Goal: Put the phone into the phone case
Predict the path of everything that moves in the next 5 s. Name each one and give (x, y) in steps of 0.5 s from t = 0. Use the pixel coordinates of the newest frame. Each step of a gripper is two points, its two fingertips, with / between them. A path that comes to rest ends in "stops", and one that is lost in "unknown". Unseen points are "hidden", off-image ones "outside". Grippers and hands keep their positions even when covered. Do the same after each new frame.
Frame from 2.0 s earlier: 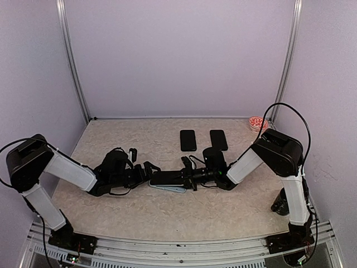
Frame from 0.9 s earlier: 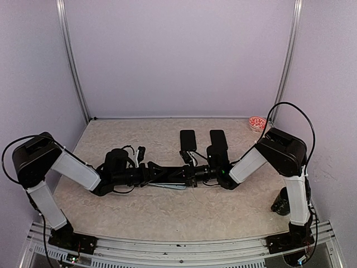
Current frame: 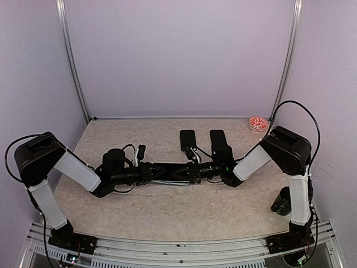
black phone: (170, 172) (171, 169) (172, 168) (170, 165) (170, 166) (174, 170) (178, 169) (183, 169) (188, 168) (193, 165) (193, 164)
light blue phone case: (170, 176) (171, 173) (172, 171) (169, 166) (170, 167) (174, 170) (178, 169) (183, 168) (188, 167) (193, 165) (193, 164)
robot's left gripper: (162, 173)/(165, 171) (165, 169)/(166, 168) (165, 167)/(166, 166) (161, 163)/(162, 162) (161, 164)/(162, 164) (165, 166)/(166, 166) (170, 169)/(170, 169) (173, 165)/(173, 166) (178, 162)/(178, 163) (184, 160)/(183, 160) (184, 158)/(184, 159)
robot's right gripper: (172, 176)/(173, 177) (173, 174)/(175, 176) (181, 172)/(183, 175) (196, 164)/(198, 164) (204, 172)/(203, 171) (204, 173)/(201, 171) (204, 174)/(200, 170) (205, 178)/(199, 173) (209, 178)/(202, 173) (210, 177)/(204, 172) (209, 175)/(204, 170)

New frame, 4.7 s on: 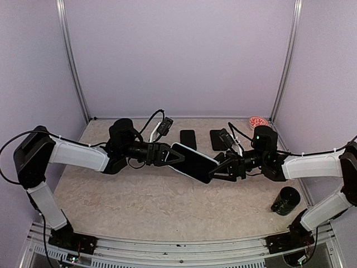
black phone: (194, 163) (193, 165) (194, 165) (194, 164) (195, 164) (195, 165) (194, 166) (191, 166) (189, 164) (181, 162) (179, 159)
light blue phone case: (194, 162) (193, 165) (194, 164) (194, 164) (195, 164) (195, 165) (194, 166) (191, 166) (189, 164) (181, 162) (179, 159)
robot's left gripper: (184, 158)/(184, 158) (184, 159)/(184, 160) (187, 161)/(187, 161) (186, 160)/(186, 161) (186, 159)/(186, 160) (186, 160)/(185, 161) (184, 161)/(184, 161) (183, 161)/(183, 161) (181, 159)/(181, 159) (173, 158)/(173, 159) (168, 155)/(169, 155)
robot's right gripper: (209, 175)/(204, 170) (208, 175)/(204, 171) (209, 175)/(205, 170) (208, 174)/(204, 170) (208, 172)/(204, 168) (210, 172)/(204, 169) (209, 171)/(207, 169) (206, 170)/(205, 169) (206, 170)/(204, 166) (205, 169)/(203, 165) (199, 174)/(197, 171)

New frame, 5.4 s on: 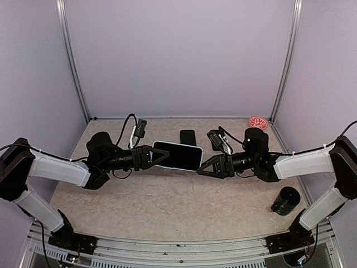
black phone: (177, 156) (177, 156) (177, 156) (177, 156) (176, 157) (178, 160) (180, 163) (180, 164) (182, 167) (184, 176) (186, 186)
light blue phone case: (177, 156) (177, 156) (177, 156) (177, 156) (176, 158) (178, 160) (180, 163) (180, 164) (182, 167) (184, 176) (186, 186)
robot's left gripper: (168, 153)/(168, 153) (168, 153)/(168, 153) (168, 153)/(168, 153) (168, 153)/(168, 154) (168, 154)/(168, 154) (170, 158)/(170, 158) (171, 159)/(171, 160) (170, 160)/(171, 160) (173, 163)/(173, 163) (179, 172)/(179, 172) (179, 181)/(180, 182)
robot's right gripper: (197, 172)/(196, 171) (196, 173)/(195, 172) (195, 168)/(194, 167) (194, 167)/(194, 167) (197, 167)/(200, 163) (199, 166)/(201, 162) (204, 161)/(204, 160) (209, 164)/(208, 160) (205, 166)/(208, 154) (199, 177)/(204, 161) (195, 184)/(196, 175)

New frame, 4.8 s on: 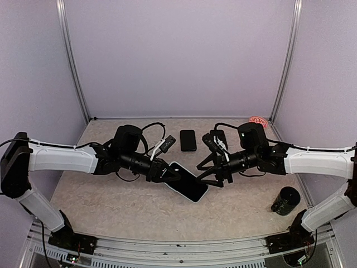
black phone: (186, 182) (186, 189) (186, 191) (185, 191) (183, 187) (181, 170) (181, 163) (180, 159) (174, 154) (165, 149) (156, 137)
light blue phone case: (186, 182) (186, 189) (186, 191) (185, 191) (183, 187) (181, 170) (181, 163) (180, 159) (174, 154) (165, 149) (156, 137)
robot's left gripper: (180, 177)/(180, 178) (179, 184)/(180, 185) (179, 186)/(179, 187) (178, 186)/(178, 187) (173, 171)/(175, 178) (163, 156)/(166, 165) (172, 163)/(175, 169) (175, 163)/(176, 164) (175, 163)/(175, 163) (161, 152)/(161, 152) (155, 144)/(156, 144)
robot's right gripper: (197, 180)/(198, 169) (195, 186)/(196, 179) (193, 194)/(193, 188) (192, 194)/(192, 193) (192, 189)/(192, 188) (190, 174)/(190, 173) (188, 166)/(188, 166) (187, 163)/(187, 163) (187, 162)/(188, 161) (188, 163)/(193, 158) (190, 164)/(200, 156)

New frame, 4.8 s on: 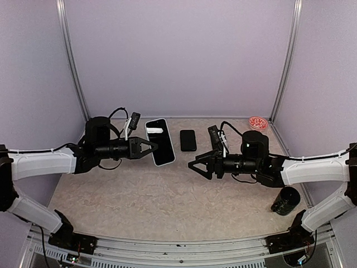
black phone: (160, 142) (152, 131) (146, 127) (146, 127) (143, 132) (143, 136) stops
light blue phone case: (160, 142) (152, 131) (146, 127) (146, 127) (143, 132) (143, 136) (144, 137) stops
robot's left gripper: (156, 146)/(157, 146) (150, 138)/(151, 138) (140, 133)/(141, 133) (142, 125)/(143, 124) (140, 135)/(141, 134) (140, 139)/(141, 138) (141, 139)/(142, 138) (142, 139)/(143, 138) (142, 138)/(143, 137) (143, 137)/(144, 136) (141, 140)/(143, 138)
robot's right gripper: (189, 164)/(197, 158) (195, 162)/(207, 154) (205, 153)/(219, 146) (203, 158)/(216, 152) (203, 163)/(215, 158) (203, 165)/(215, 160) stops

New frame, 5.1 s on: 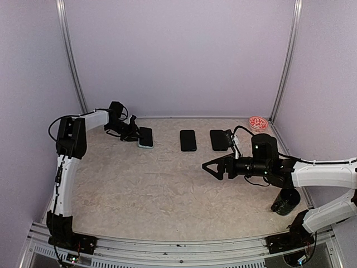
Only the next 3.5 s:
robot's left gripper: (141, 140)/(144, 138) (140, 137)/(145, 135) (135, 138)/(143, 134) (121, 135)/(137, 128) (108, 138)/(126, 131) (90, 148)/(108, 142) (80, 150)/(97, 144) (78, 151)/(96, 144)
robot's right gripper: (203, 165)/(216, 161) (204, 166)/(216, 162) (205, 166)/(218, 161) (211, 164)/(227, 160) (222, 158)/(241, 154) (238, 147)/(258, 143) (241, 147)/(262, 143) (244, 144)/(265, 140)

